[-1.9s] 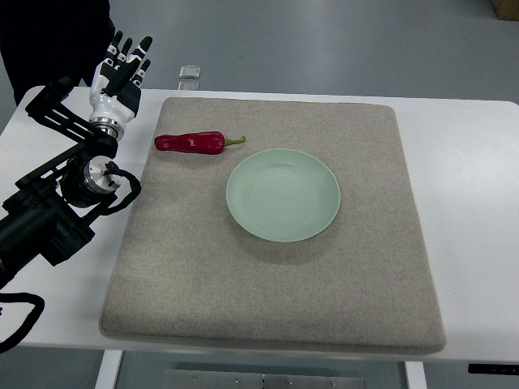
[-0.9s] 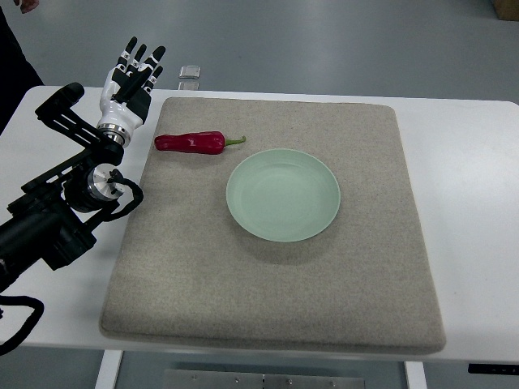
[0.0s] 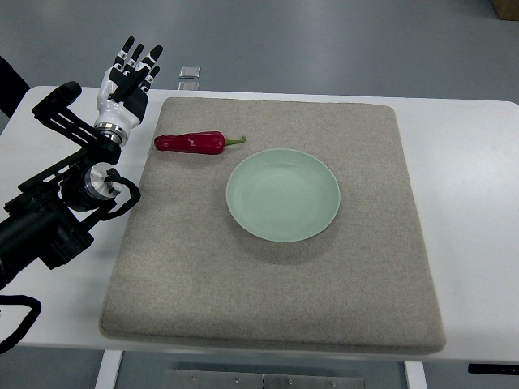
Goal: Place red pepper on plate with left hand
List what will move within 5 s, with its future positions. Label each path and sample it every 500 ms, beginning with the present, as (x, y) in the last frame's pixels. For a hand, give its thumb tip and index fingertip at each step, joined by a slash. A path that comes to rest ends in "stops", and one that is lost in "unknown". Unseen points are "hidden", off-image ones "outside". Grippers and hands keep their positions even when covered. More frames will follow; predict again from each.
black and white robot hand: (161, 47)/(132, 37) (181, 64)/(155, 35) (209, 105)/(194, 47) (203, 141)/(211, 74) (202, 157)/(220, 97) (203, 157)/(221, 112) (203, 153)/(219, 120) (201, 154)/(217, 123) (200, 154)/(216, 127) (200, 154)/(214, 131) (200, 153)/(214, 132)

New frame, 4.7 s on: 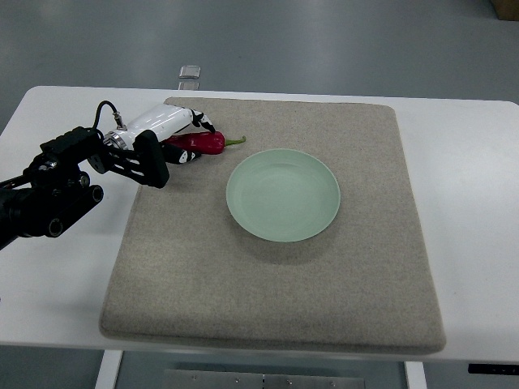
red pepper: (195, 143) (195, 143) (197, 139) (241, 124) (266, 140) (278, 168) (282, 183) (279, 204) stops
black and white robot hand: (200, 154)/(214, 132) (200, 152)/(214, 132) (202, 148)/(214, 129) (250, 134)/(258, 120) (274, 152)/(282, 140) (285, 179)/(295, 169) (288, 192)/(302, 173) (277, 187)/(299, 129) (247, 97)/(220, 32) (204, 61)/(170, 33) (195, 58)/(161, 43)

